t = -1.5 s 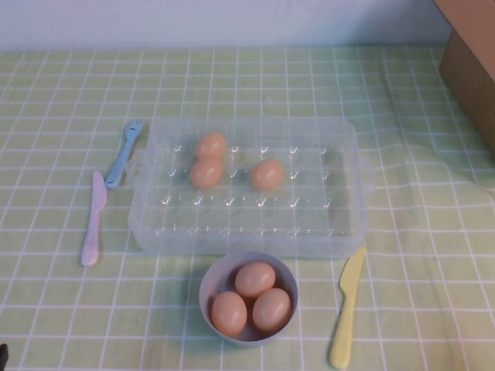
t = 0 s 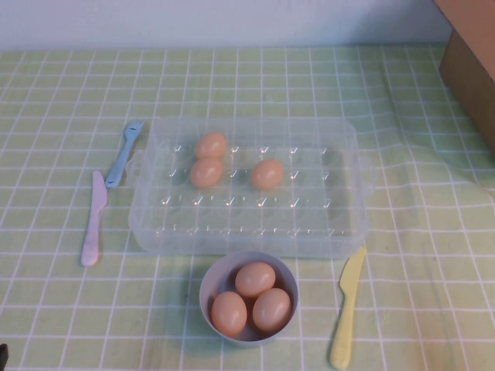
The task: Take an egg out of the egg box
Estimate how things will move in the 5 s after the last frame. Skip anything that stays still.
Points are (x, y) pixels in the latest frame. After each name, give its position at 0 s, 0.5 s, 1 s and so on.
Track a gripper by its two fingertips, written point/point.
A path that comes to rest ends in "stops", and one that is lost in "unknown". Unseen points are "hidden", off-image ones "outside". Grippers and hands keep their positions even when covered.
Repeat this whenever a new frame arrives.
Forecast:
robot's right gripper: outside outside (476, 275)/(476, 275) (346, 214)/(346, 214) (267, 183)/(288, 162) (258, 184)/(275, 153) (255, 182)/(272, 152) (259, 183)/(272, 160) (258, 167)/(273, 148) (250, 274)/(272, 253) (234, 306)/(256, 284)

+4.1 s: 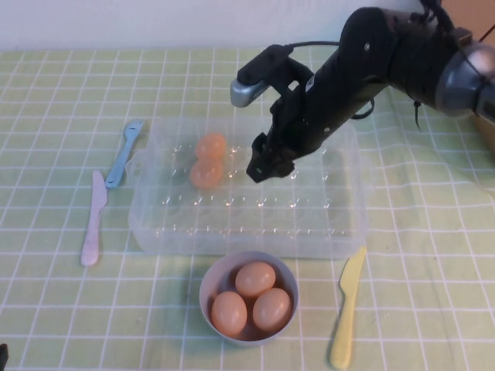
robot's right gripper: (254, 175)/(273, 157) (244, 294)/(266, 271) (233, 310)/(255, 288) (225, 315)/(259, 285) (256, 286)/(272, 272) (388, 352)/(388, 351) outside outside outside outside outside

